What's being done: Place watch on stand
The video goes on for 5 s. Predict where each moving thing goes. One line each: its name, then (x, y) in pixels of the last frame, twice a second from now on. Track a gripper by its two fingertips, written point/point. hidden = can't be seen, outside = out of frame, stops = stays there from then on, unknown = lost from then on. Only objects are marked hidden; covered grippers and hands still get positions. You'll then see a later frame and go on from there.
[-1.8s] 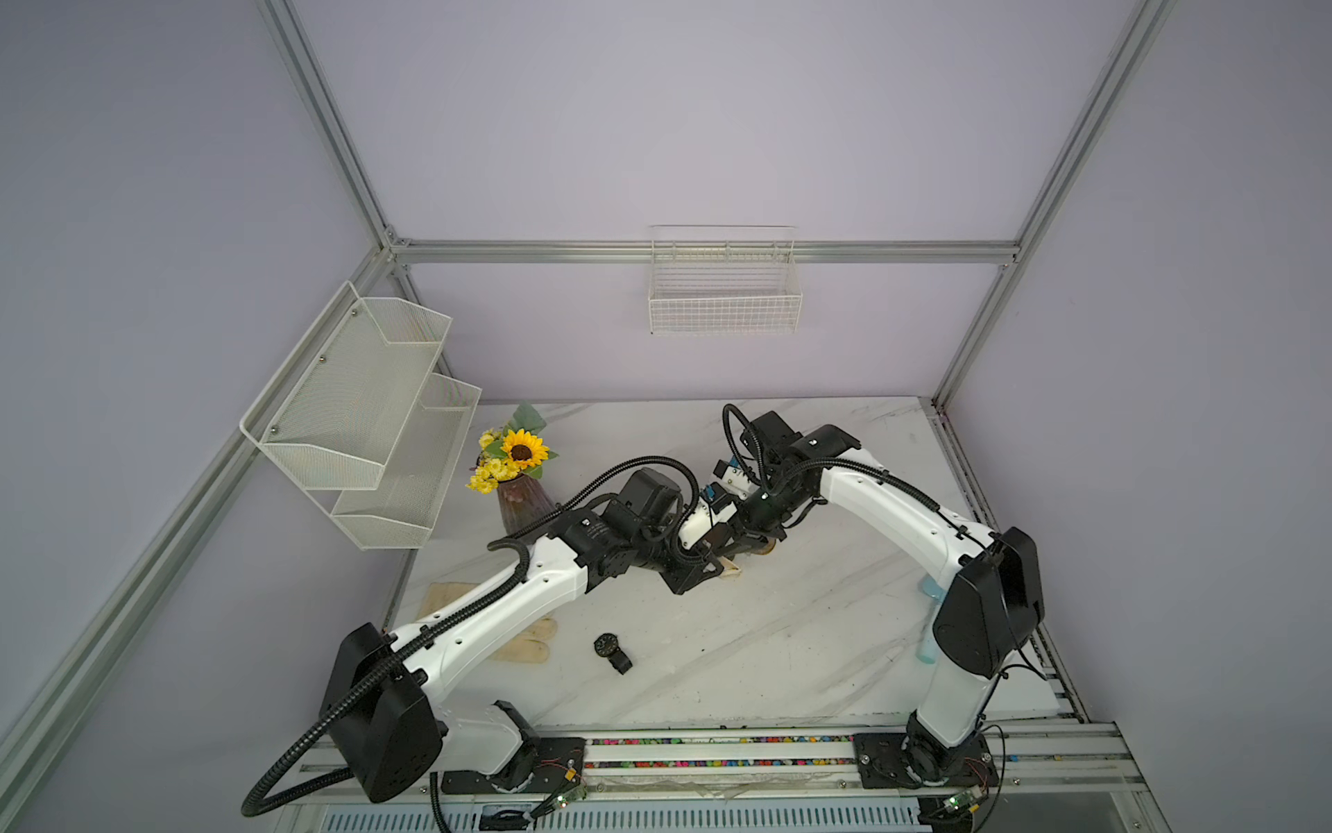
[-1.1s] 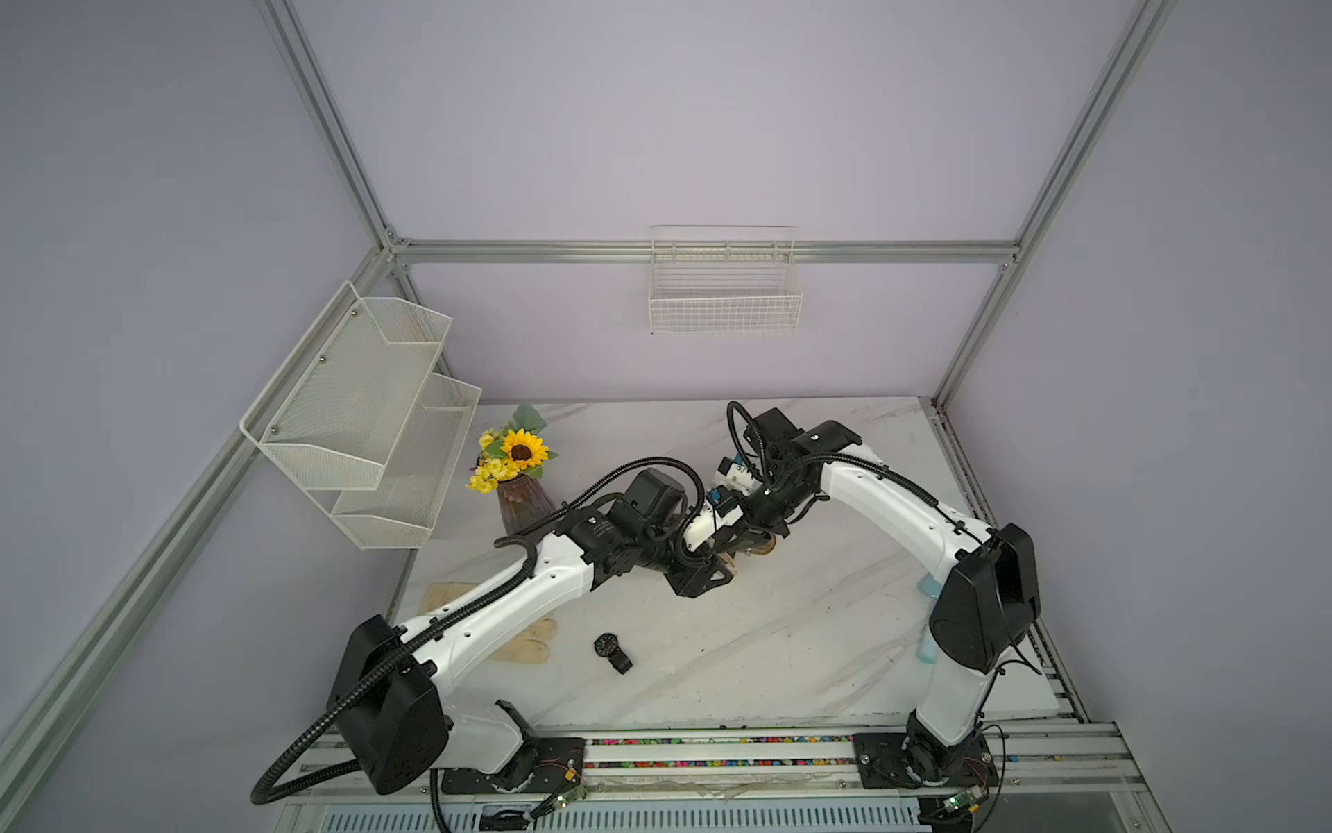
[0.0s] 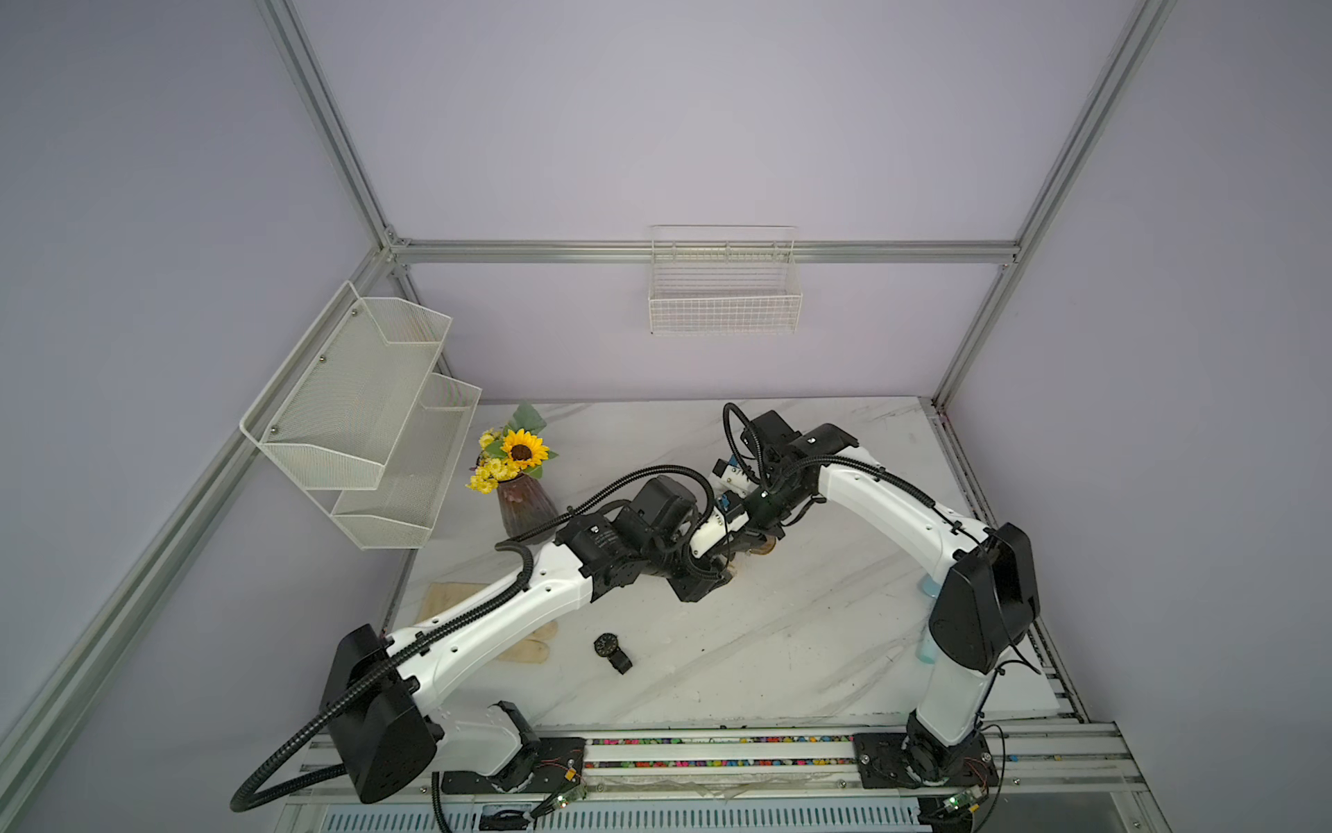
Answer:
beige watch: (728, 569) (720, 570) (718, 604) (710, 636) (703, 643) (703, 643) hidden hidden hidden hidden (702, 638)
robot's left gripper: (711, 554)/(729, 578) (685, 547)/(710, 579) (680, 543)/(707, 574) (672, 546)/(700, 576) (672, 551)/(699, 581) (687, 598)/(708, 624) (701, 644)/(724, 671) (702, 649)/(724, 673) (710, 649)/(723, 663) (716, 638)/(725, 647) (719, 641)/(721, 643)
robot's right gripper: (711, 553)/(713, 553) (709, 559)/(712, 559) (720, 598)/(723, 597) (712, 634)/(714, 633) (705, 626)/(718, 621) (741, 580)/(755, 580) (770, 580)/(785, 582) stops

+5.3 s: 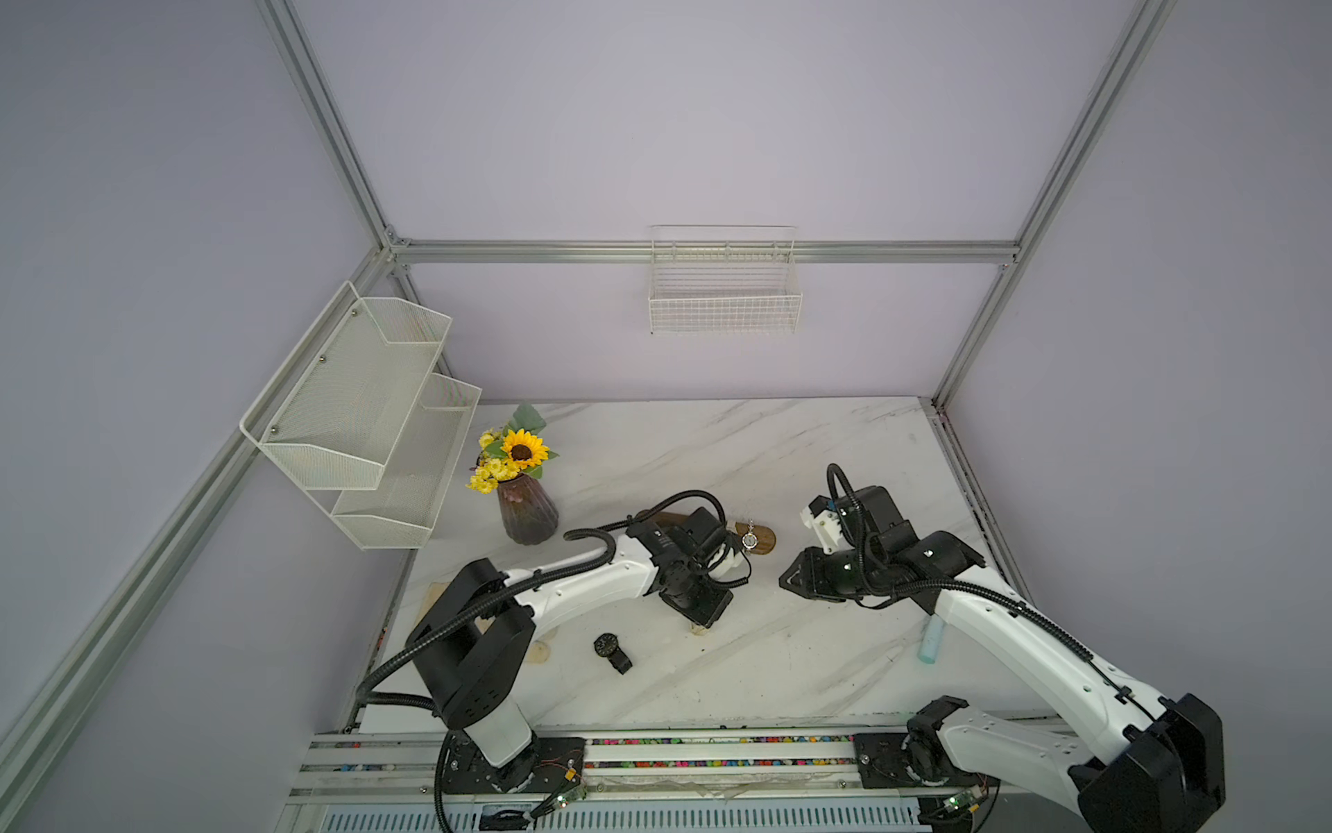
beige watch: (699, 621) (659, 567) (630, 549) (632, 531) (637, 516) (640, 509) (641, 505) (643, 495) stops
robot's left gripper: (716, 617)/(717, 617) (669, 556)/(670, 556) (633, 531)/(634, 531) (637, 516)/(638, 515) (641, 499)/(642, 498) (642, 493)/(642, 493) (643, 490)/(643, 490) (644, 478)/(645, 477) stops
robot's right gripper: (781, 582)/(793, 584) (764, 563)/(775, 565) (750, 547)/(759, 548) (675, 558)/(686, 554) (639, 537)/(649, 533) (645, 515)/(654, 514) (645, 509)/(652, 509) (640, 507)/(644, 506) (645, 498)/(650, 497) (649, 490)/(653, 490) (640, 497)/(642, 496)

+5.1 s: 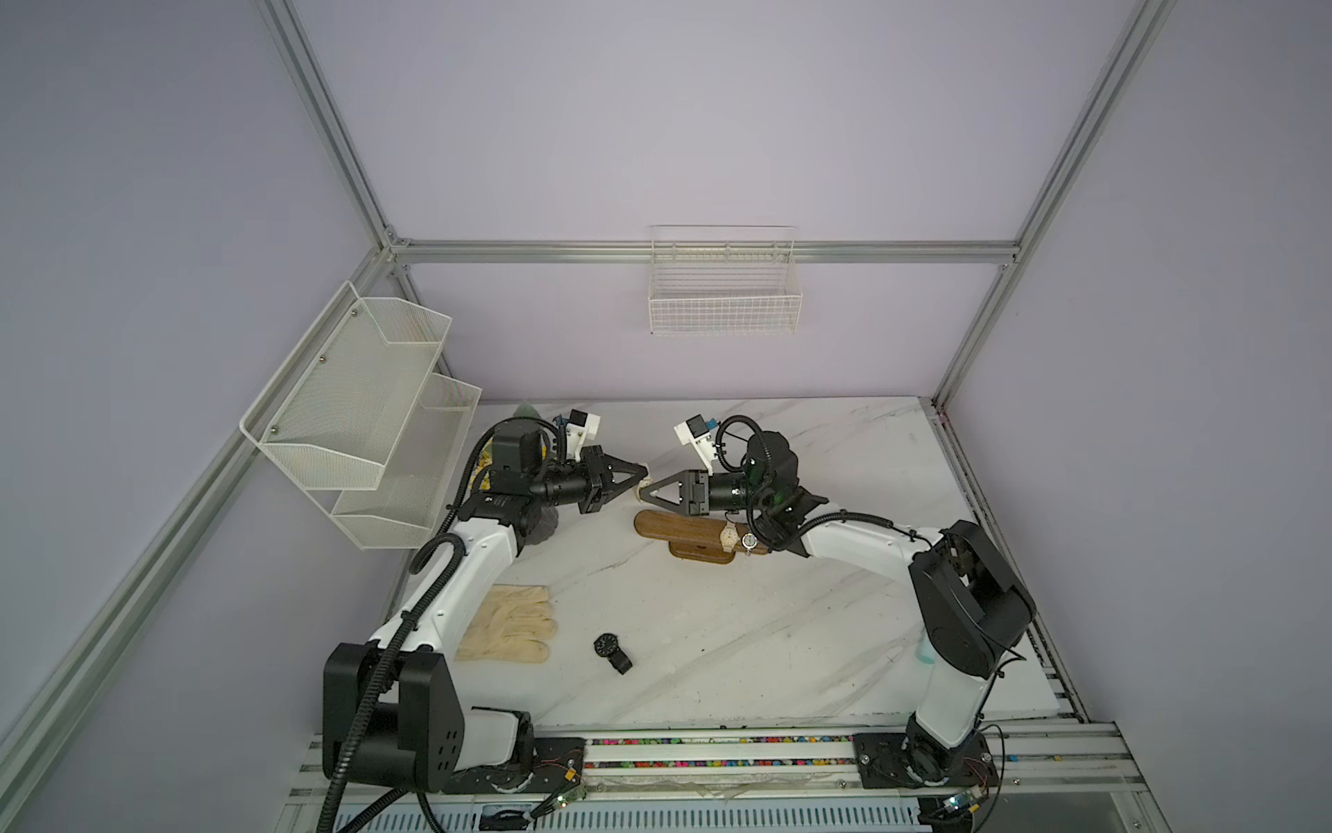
beige watch: (641, 489) (643, 489) (642, 493) (644, 493) (647, 488) (647, 486) (647, 484) (651, 486) (650, 492) (651, 490) (660, 534)

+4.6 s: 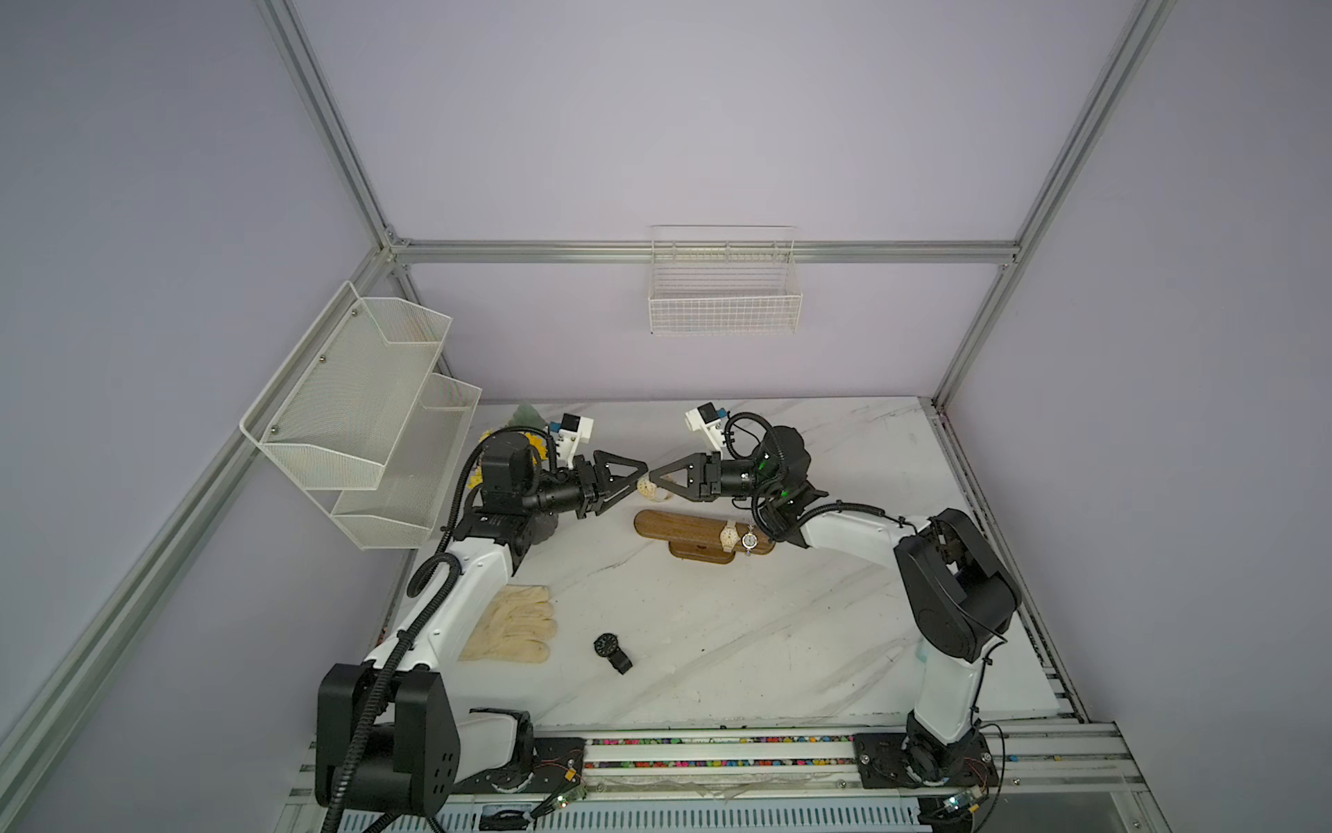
beige watch: (651, 489) (663, 545) (674, 600) hidden hidden (682, 622) (686, 618) (683, 609) (681, 584) (684, 555) (690, 535)
robot's left gripper: (638, 482)/(646, 468) (639, 477)/(645, 465) (632, 496)/(638, 488) (617, 521)/(627, 513) (615, 524)/(627, 516) (614, 525)/(626, 516) (613, 525)/(625, 517) (613, 526)/(625, 518) (617, 521)/(628, 514) (650, 511)/(661, 507) (665, 516)/(675, 514)
robot's right gripper: (651, 476)/(651, 478) (651, 473)/(651, 474) (675, 549)/(680, 547) (680, 643)/(693, 637) (651, 622)/(669, 617) (655, 615)/(673, 612) (661, 608)/(673, 606) (665, 611)/(671, 610) (663, 570)/(666, 569) (673, 554)/(674, 554) (683, 537)/(683, 537)

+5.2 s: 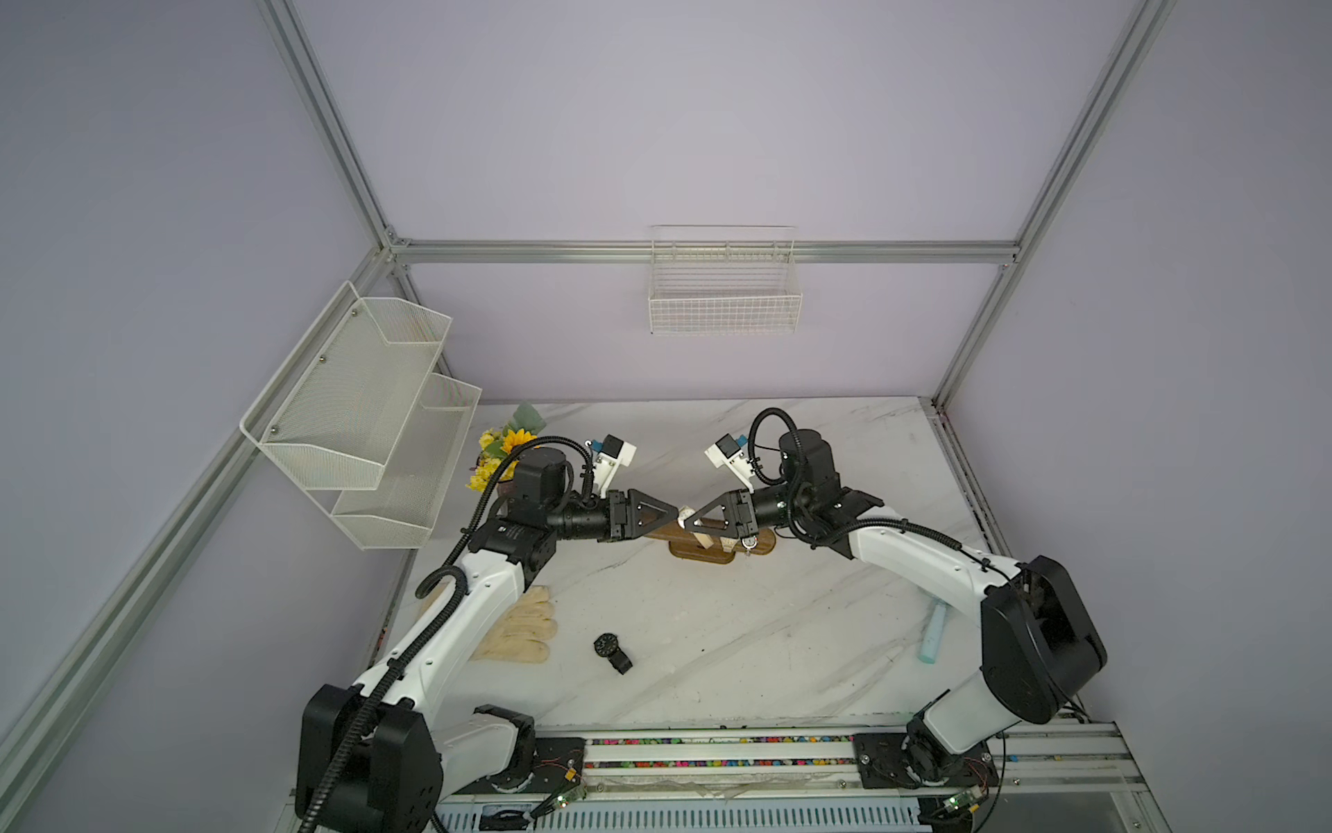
beige watch: (695, 527) (693, 516) (691, 509) (686, 505) (680, 497) (673, 488) (668, 481) (664, 479) (664, 502) (646, 515) (634, 528)
robot's left gripper: (666, 516)/(677, 512) (670, 502)/(678, 495) (680, 494)/(687, 483) (682, 490)/(687, 479) (681, 482)/(684, 474) (663, 471)/(664, 466) (661, 473)/(663, 469) (661, 468)/(662, 466) (667, 483)/(667, 482) (646, 493)/(647, 493) (634, 519)/(634, 518)
robot's right gripper: (686, 525)/(687, 525) (685, 514)/(685, 513) (682, 506)/(683, 505) (672, 501)/(673, 500) (666, 501)/(666, 500) (665, 502)/(665, 501) (663, 499)/(664, 497) (660, 494)/(660, 494) (652, 501)/(654, 499) (671, 492)/(678, 487) (671, 527)/(681, 521)

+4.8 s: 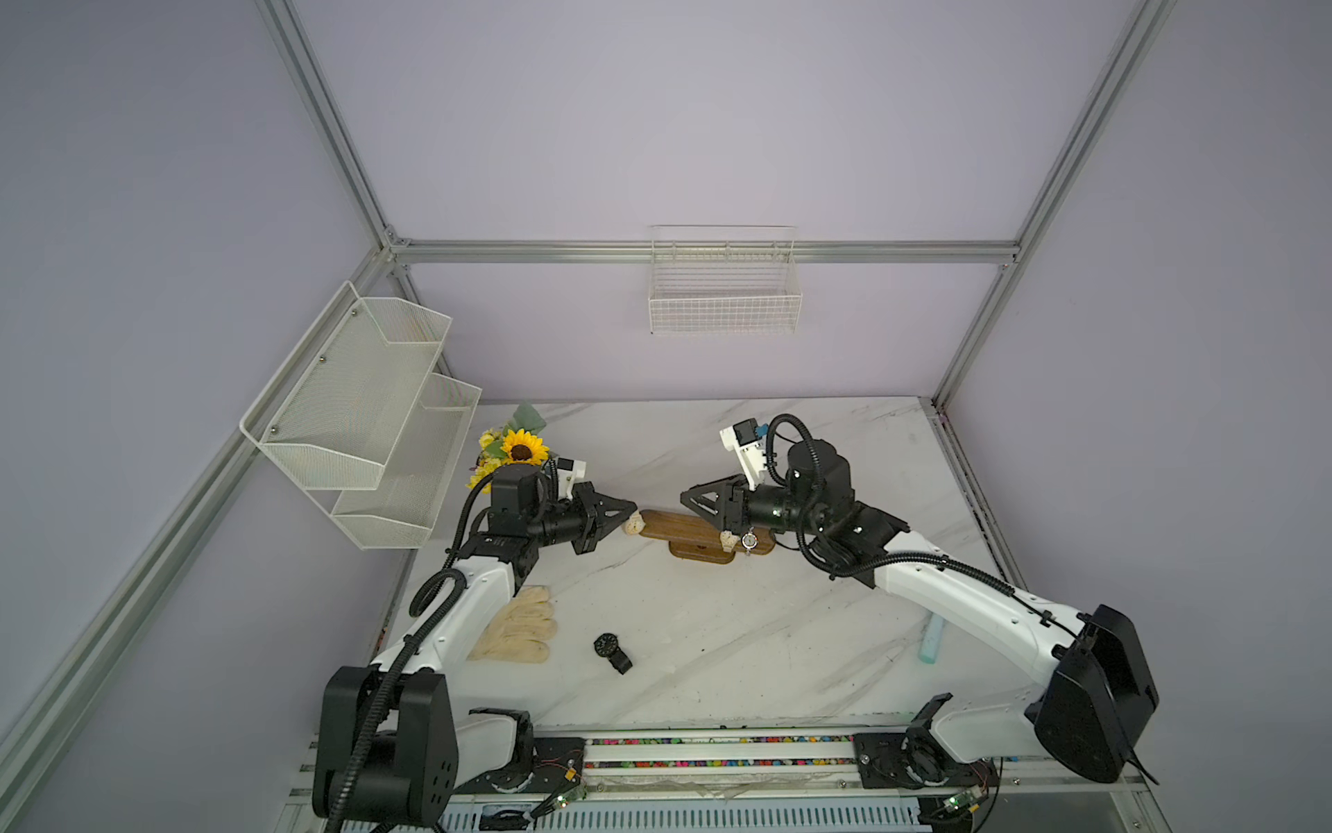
robot's right gripper: (680, 499)/(689, 494) (675, 533)/(687, 528) (678, 533)/(690, 528) (676, 539)/(688, 534) (679, 526)/(691, 523) (672, 494)/(674, 494) (660, 497)/(661, 496) (655, 511)/(657, 511) stops

